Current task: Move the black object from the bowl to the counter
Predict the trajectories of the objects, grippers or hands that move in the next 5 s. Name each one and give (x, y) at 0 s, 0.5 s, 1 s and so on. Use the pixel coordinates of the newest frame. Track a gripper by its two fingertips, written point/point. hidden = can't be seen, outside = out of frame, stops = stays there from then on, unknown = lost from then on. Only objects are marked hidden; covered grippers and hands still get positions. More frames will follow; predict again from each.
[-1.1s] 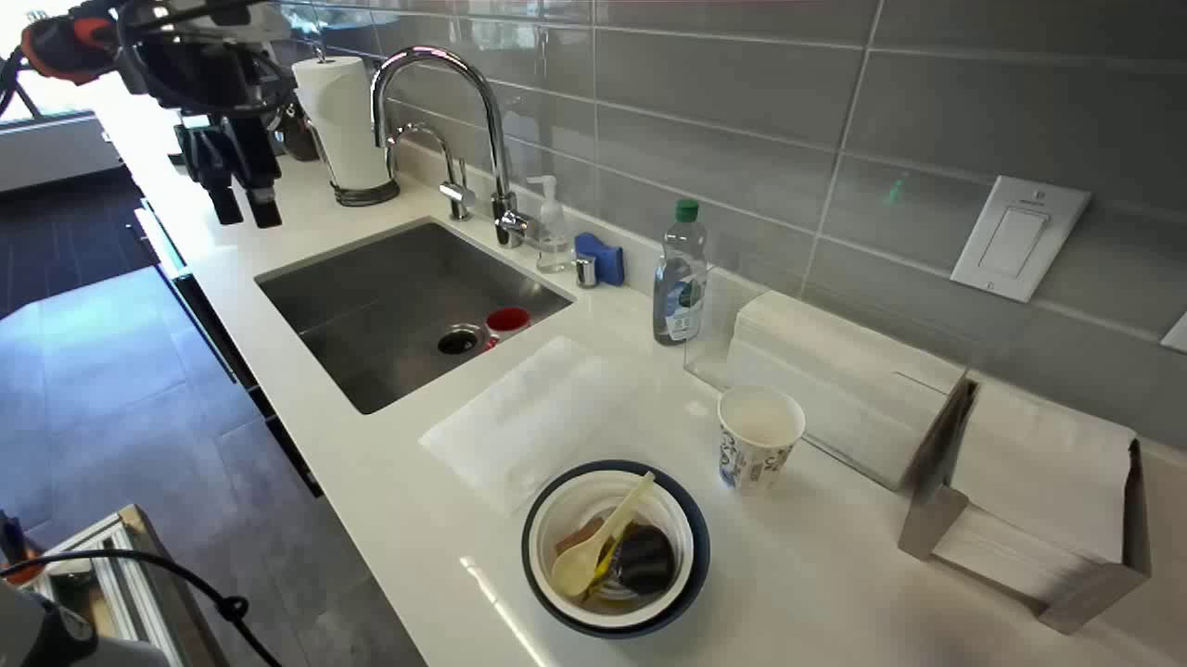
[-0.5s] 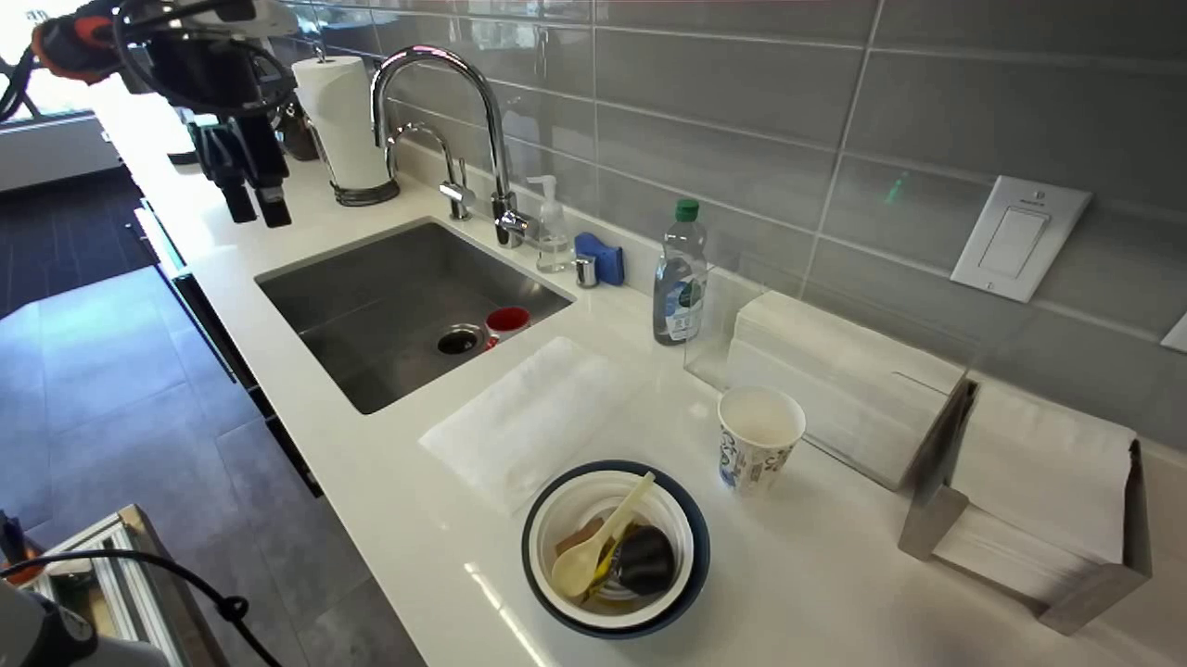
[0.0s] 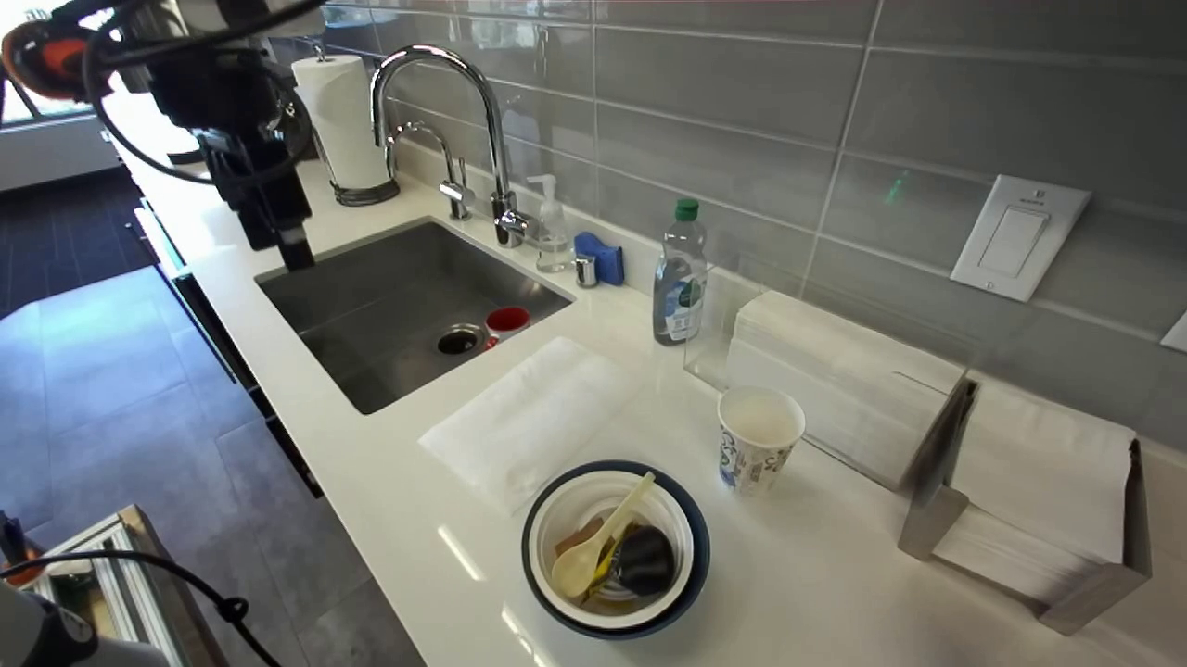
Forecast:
black plastic cup: (642, 560) (642, 560) (642, 560) (642, 560) (642, 560) (642, 560) (642, 560) (642, 560) (646, 560) (664, 556) (693, 548)
gripper: (304, 268)/(272, 250) (414, 371)/(353, 322) (429, 392)/(365, 336) (455, 401)/(387, 346) (530, 470)/(463, 405) (612, 552)/(551, 475) (649, 596)/(598, 513) (665, 600)/(624, 527) (668, 596)/(641, 550) (666, 568)/(657, 554) (665, 548)/(661, 540)

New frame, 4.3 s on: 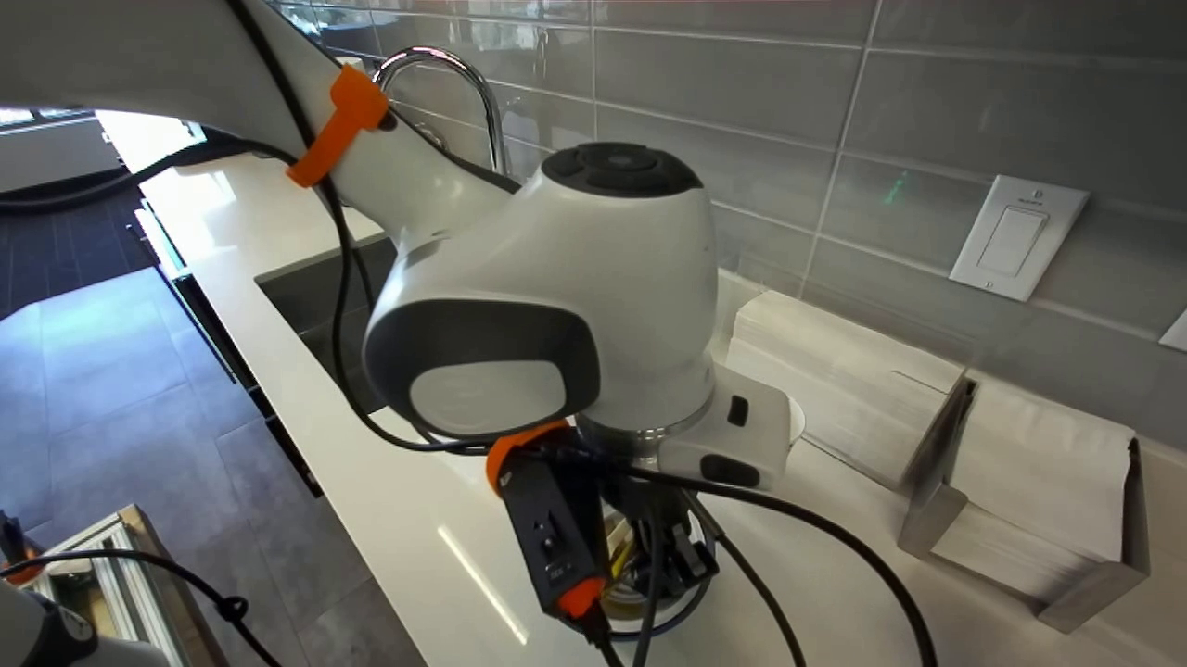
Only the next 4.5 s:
black plastic cup: (651, 560) (679, 552) (708, 544) (738, 543) (772, 554) (828, 564) (893, 578) (920, 590) stops
gripper: (668, 584)/(648, 549) (668, 557)/(663, 549) (669, 535)/(664, 527) (787, 544)/(779, 535) (797, 550)/(789, 541) (844, 550)/(835, 541) (896, 564)/(887, 556) (948, 601)/(902, 563) (917, 598)/(824, 519) (813, 515)/(731, 450)

